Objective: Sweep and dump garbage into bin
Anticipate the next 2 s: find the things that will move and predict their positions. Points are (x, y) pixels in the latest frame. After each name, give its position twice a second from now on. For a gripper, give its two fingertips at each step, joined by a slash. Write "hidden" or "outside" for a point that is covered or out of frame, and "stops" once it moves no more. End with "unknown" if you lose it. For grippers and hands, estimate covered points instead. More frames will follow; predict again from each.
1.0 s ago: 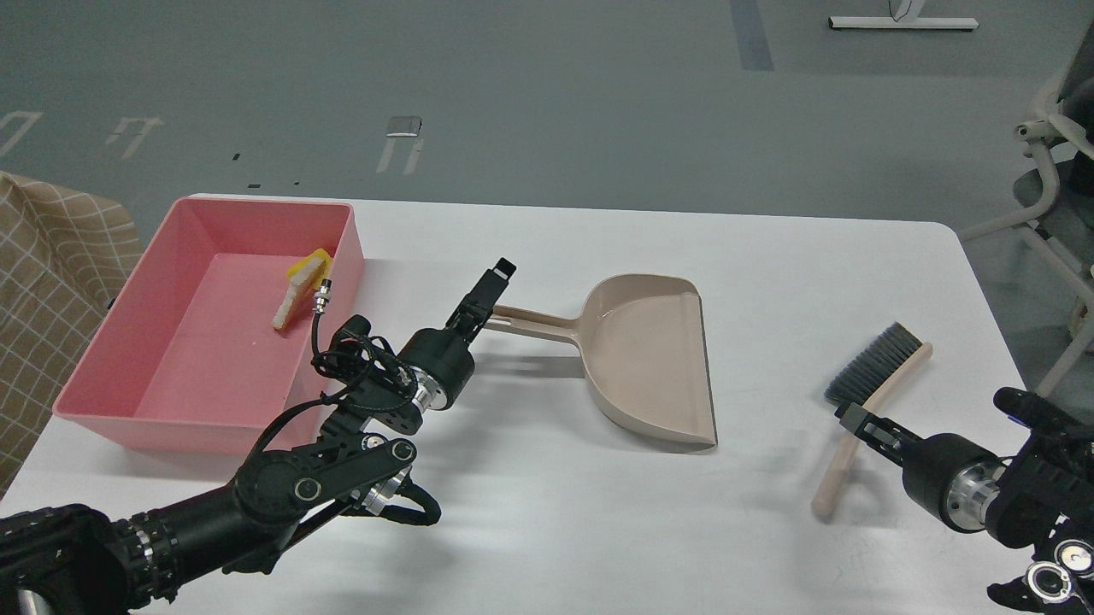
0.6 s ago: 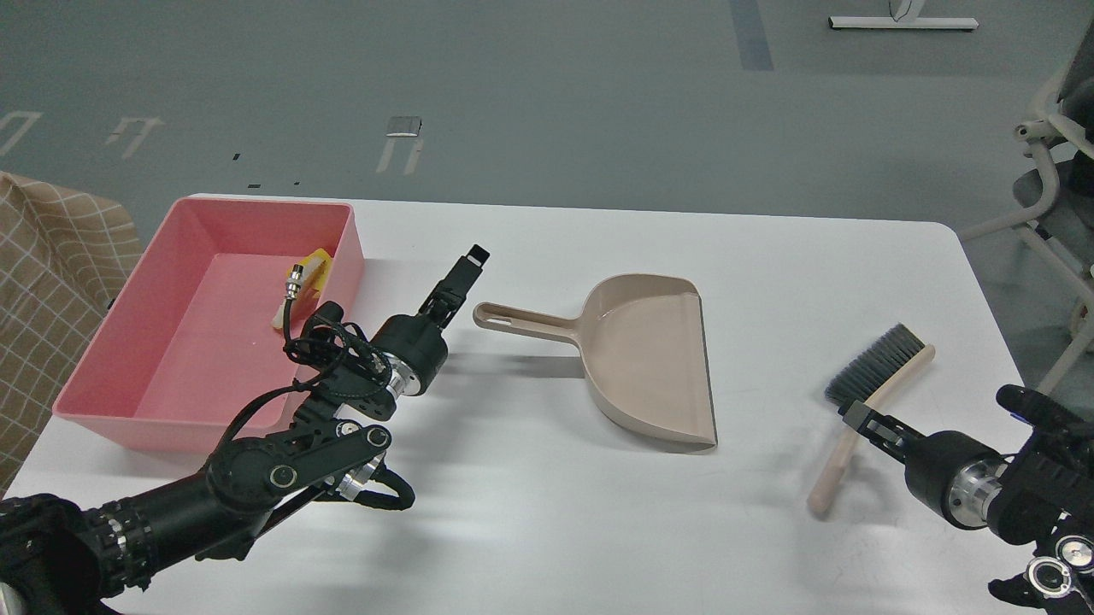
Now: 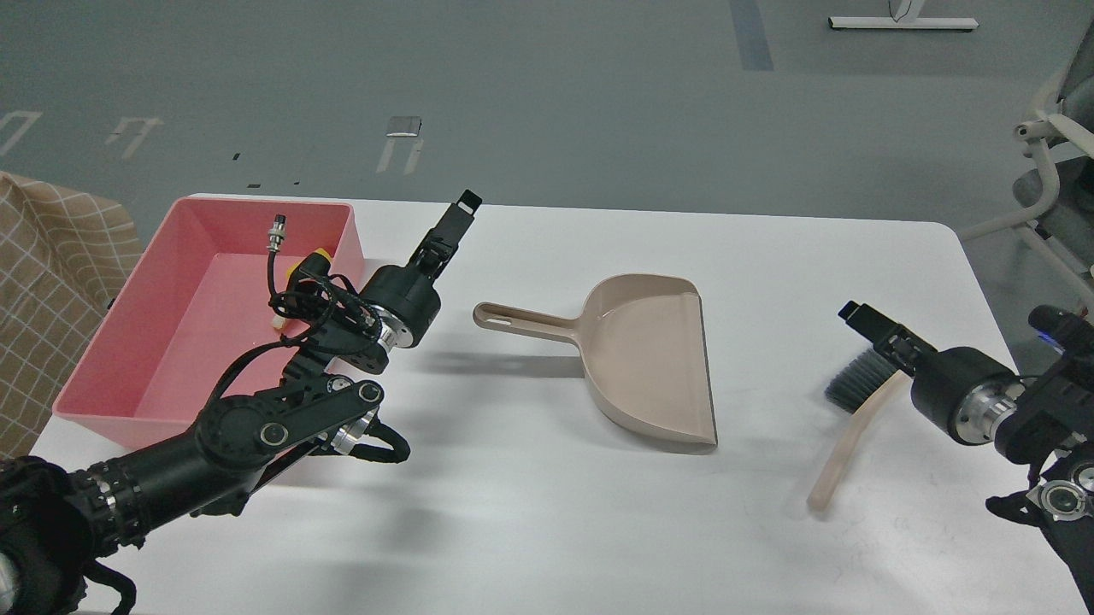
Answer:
robot's left gripper: (477, 196)/(453, 234) (503, 100)/(484, 143) outside/(551, 60) outside/(565, 1) outside/(474, 8)
robot's right gripper: (843, 311)/(889, 349) (903, 85)/(917, 146) (898, 12)/(854, 96) outside/(856, 47) outside/(746, 53)

